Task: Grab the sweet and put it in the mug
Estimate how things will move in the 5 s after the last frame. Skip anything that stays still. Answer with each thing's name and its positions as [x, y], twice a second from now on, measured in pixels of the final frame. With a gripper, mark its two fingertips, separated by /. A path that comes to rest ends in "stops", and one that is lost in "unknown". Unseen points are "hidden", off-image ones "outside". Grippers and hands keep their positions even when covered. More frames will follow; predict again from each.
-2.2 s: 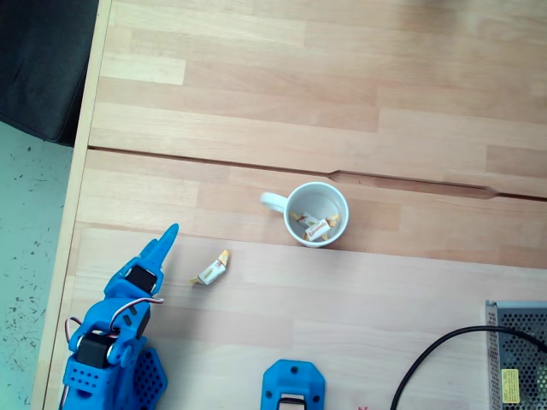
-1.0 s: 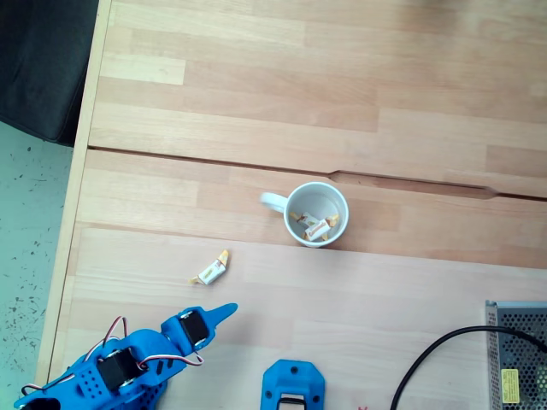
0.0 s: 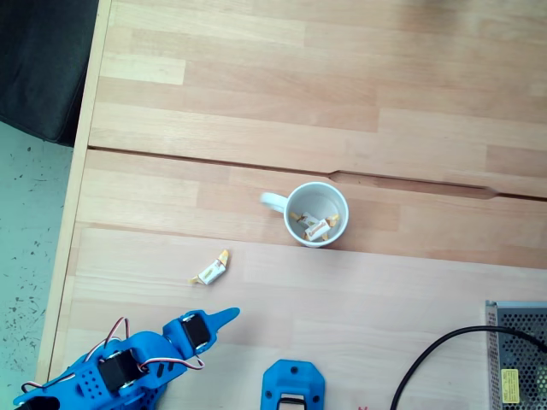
gripper: [245, 315]/[245, 315] [245, 316]/[245, 315] [246, 315]/[246, 315] [238, 314]/[238, 314] [221, 321]/[221, 321] [228, 316]/[228, 316] [257, 274]/[257, 273] [243, 281]/[243, 281] [229, 270]/[229, 270] [206, 277]/[206, 277] [210, 264]/[210, 264]

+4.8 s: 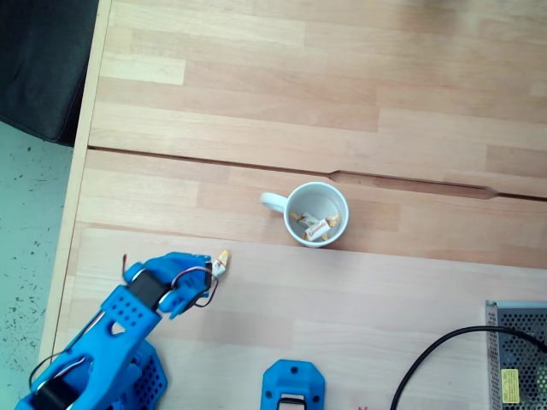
gripper: [207, 266]/[207, 266] [207, 268]/[207, 268] [207, 267]/[207, 267] [200, 276]/[200, 276] [200, 276]/[200, 276] [199, 278]/[199, 278] [198, 278]/[198, 278] [198, 278]/[198, 278] [199, 278]/[215, 276] [200, 276]/[227, 273] [212, 262]/[238, 260]

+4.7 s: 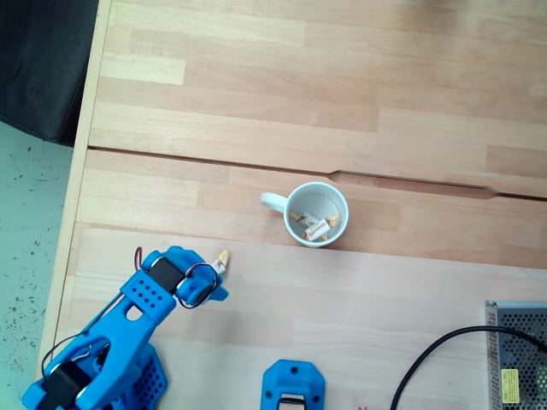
white and gold wrapped sweet: [212, 271] [212, 271] [212, 271] [212, 271] [212, 271] [210, 268] [205, 261] [209, 256] [224, 255] [246, 258] [271, 259]
gripper: [202, 273]/[229, 270] [215, 260]/[241, 259] [204, 256]/[229, 252] [201, 260]/[227, 257] [199, 264]/[225, 260] [198, 267]/[222, 262] [198, 267]/[206, 265] [198, 267]/[205, 265] [217, 262]/[225, 261] [245, 262]/[253, 263] [271, 265]/[279, 267]

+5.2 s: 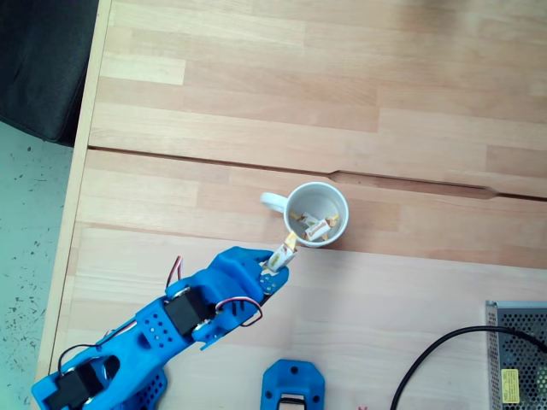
white and gold wrapped sweet: [280, 256] [298, 243] [309, 236] [314, 235] [314, 230] [305, 213] [304, 209] [310, 216] [312, 218] [312, 218] [298, 218]
gripper: [279, 262]/[287, 263] [298, 251]/[306, 252] [310, 243]/[318, 244] [311, 244]/[319, 245] [318, 238]/[326, 240] [301, 213]/[309, 214] [301, 214]/[309, 215] [307, 222]/[314, 224] [308, 224]/[316, 225] [308, 223]/[316, 225] [308, 223]/[335, 229]

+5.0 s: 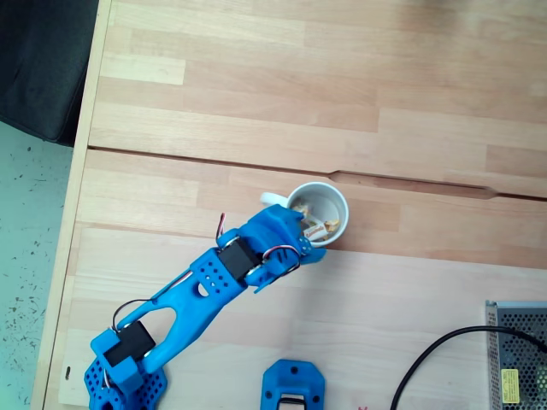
white and gold wrapped sweet: [298, 218] [316, 212] [323, 210] stops
gripper: [308, 223]/[335, 229] [301, 229]/[332, 234] [270, 250]/[302, 255] [251, 261]/[284, 266] [224, 286]/[255, 290] [198, 313]/[228, 309] [185, 325]/[214, 316] [185, 326]/[214, 317] [187, 311]/[213, 298] [171, 285]/[189, 266] [150, 261]/[159, 240]

